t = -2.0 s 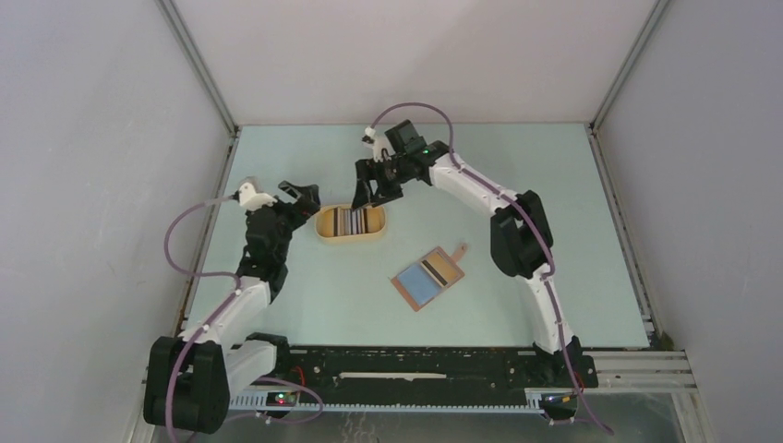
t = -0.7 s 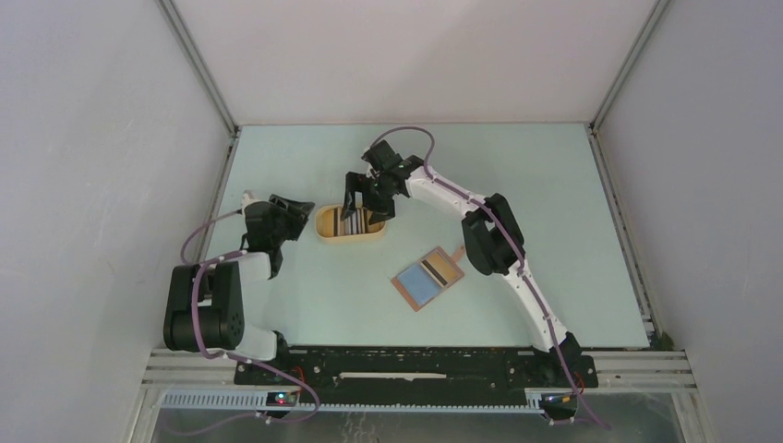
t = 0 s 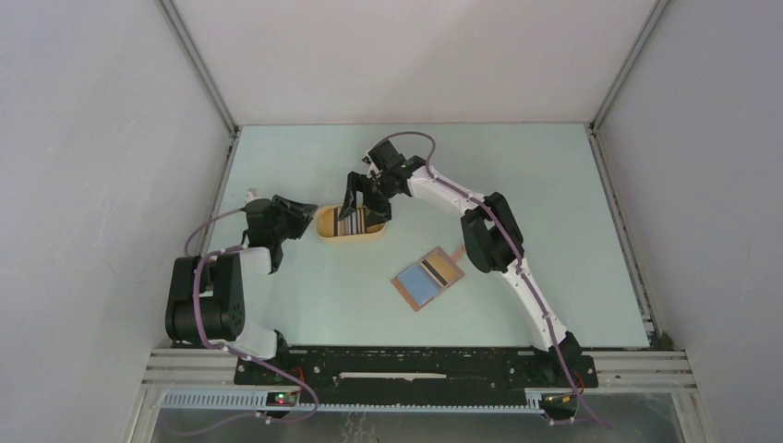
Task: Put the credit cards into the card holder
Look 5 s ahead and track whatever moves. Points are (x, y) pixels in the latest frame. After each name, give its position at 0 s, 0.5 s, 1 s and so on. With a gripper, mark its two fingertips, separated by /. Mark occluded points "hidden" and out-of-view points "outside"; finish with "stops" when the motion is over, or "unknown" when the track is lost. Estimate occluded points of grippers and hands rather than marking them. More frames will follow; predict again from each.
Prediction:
robot's right gripper: (341, 219)/(363, 226) (340, 219)/(356, 225) (340, 220)/(354, 226) (344, 218)/(356, 225) (349, 217)/(360, 223) (353, 217)/(363, 223) (357, 218)/(365, 222) (361, 219)/(366, 221) (364, 220)/(367, 222) (368, 221)/(368, 221) (373, 208)/(373, 208)

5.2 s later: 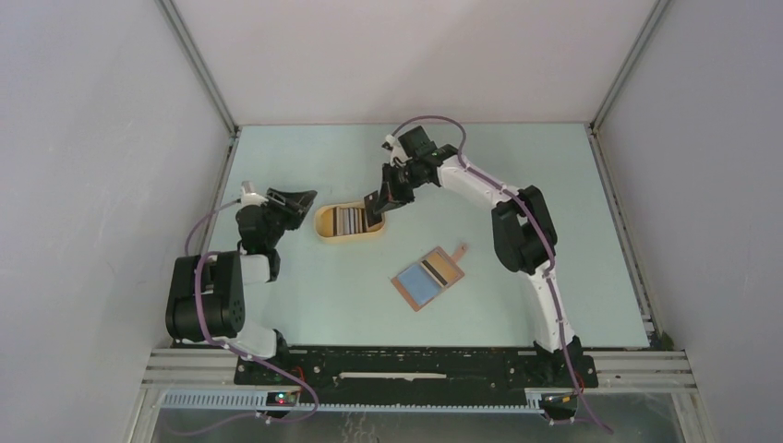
black credit card: (373, 208) (413, 220) (431, 226) (439, 236) (443, 243) (444, 243) (443, 246) (446, 250) (451, 254) stops
robot's left gripper: (311, 200)/(314, 192) (345, 191)/(355, 197) (395, 205)/(408, 226) (417, 223)/(423, 239) (429, 232)/(432, 241) (434, 237)/(435, 239) (437, 239)/(437, 239) (439, 242)/(439, 242) (447, 247)/(447, 247) stops
robot's right gripper: (376, 212)/(376, 212) (419, 223)/(419, 223) (453, 244)/(453, 244) (448, 243)/(448, 243) (448, 245)/(448, 245) (448, 247)/(448, 247) (446, 249)/(446, 249) (455, 247)/(455, 236) stops

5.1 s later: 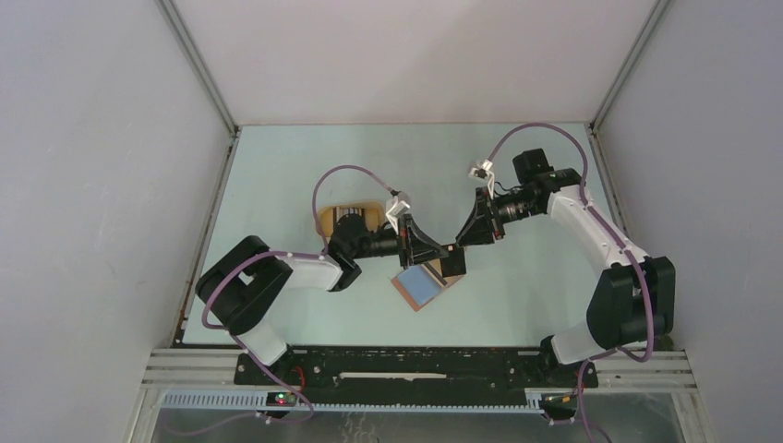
black credit card: (453, 259) (453, 260) (452, 259) (446, 257) (439, 260) (438, 263) (437, 267) (436, 270) (436, 274) (434, 279) (431, 282)
robot's left gripper: (449, 253)/(449, 253) (448, 253)/(448, 253) (427, 233)/(434, 245) (407, 250)/(407, 250) (413, 278)/(413, 278) (413, 280)/(413, 280) stops
robot's right gripper: (456, 243)/(456, 240) (456, 243)/(456, 243) (456, 244)/(456, 244) (449, 242)/(449, 242) (441, 244)/(441, 244) (439, 245)/(439, 245) (438, 250)/(438, 250) (436, 253)/(436, 253) (437, 257)/(437, 257) (433, 261)/(433, 261) (431, 264)/(431, 264)

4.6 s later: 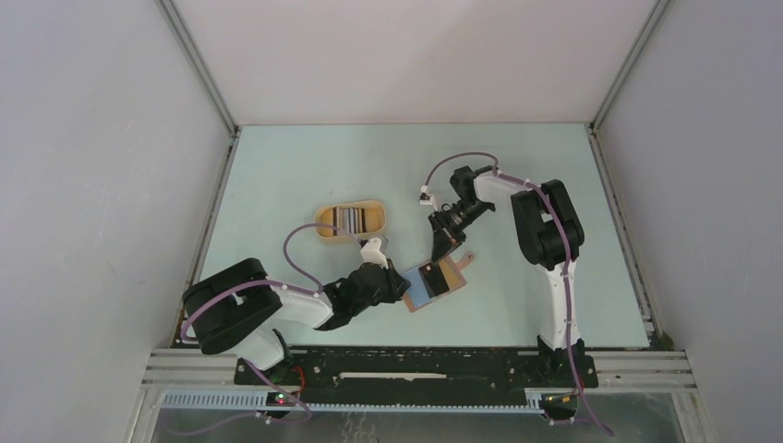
robot's right gripper: (433, 262)/(433, 262) (430, 266)/(430, 266) (427, 267)/(430, 266) (432, 260)/(435, 257) (441, 265)/(441, 265) (441, 275)/(441, 275) (438, 280)/(438, 280) (435, 286)/(435, 286) (433, 286)/(433, 286) (430, 283)/(430, 283) (433, 279)/(435, 276)

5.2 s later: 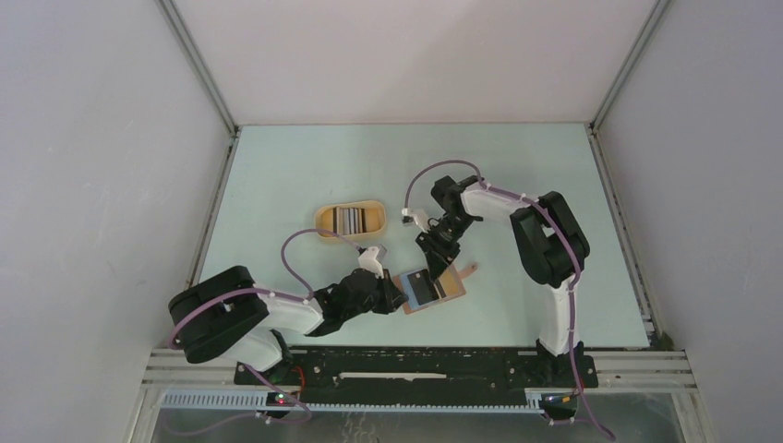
robot's left gripper: (406, 297)/(406, 297) (407, 297)/(407, 297) (407, 297)/(407, 297) (407, 297)/(407, 297) (408, 291)/(408, 291) (404, 290)/(408, 290) (403, 289)/(409, 289) (401, 289)/(407, 289) (394, 281)/(403, 279) (398, 283)/(404, 282) (401, 282)/(405, 282)

